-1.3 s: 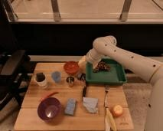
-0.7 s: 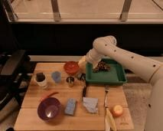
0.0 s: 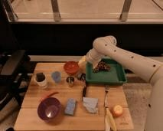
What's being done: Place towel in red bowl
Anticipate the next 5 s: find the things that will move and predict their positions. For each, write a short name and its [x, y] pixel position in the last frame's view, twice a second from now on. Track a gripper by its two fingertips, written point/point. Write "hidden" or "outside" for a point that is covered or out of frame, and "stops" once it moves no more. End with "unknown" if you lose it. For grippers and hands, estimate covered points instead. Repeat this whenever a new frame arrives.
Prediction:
light blue towel: [91, 105] [91, 105] [91, 105] [91, 105] [91, 105] [91, 105] [91, 105] [91, 105] [92, 106] [93, 108] [91, 103]
robot's right gripper: [81, 64]/[95, 67] [81, 64]/[95, 67] [81, 64]/[95, 67] [82, 70]/[96, 73] [84, 86]/[100, 87] [84, 90]/[100, 91] [83, 93]/[98, 94] [83, 99]/[98, 100] [85, 104]/[95, 105] [90, 104]/[91, 104] [91, 94]/[92, 94]

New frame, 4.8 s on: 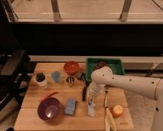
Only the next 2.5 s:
light blue towel: [91, 108] [91, 95] [91, 85] [91, 82] [84, 73] [77, 68]
robot's right gripper: [91, 100]/[92, 100] [92, 83]/[93, 83] [93, 78]/[94, 79] [93, 75]/[94, 75] [85, 65]/[86, 65] [77, 62]/[79, 62]

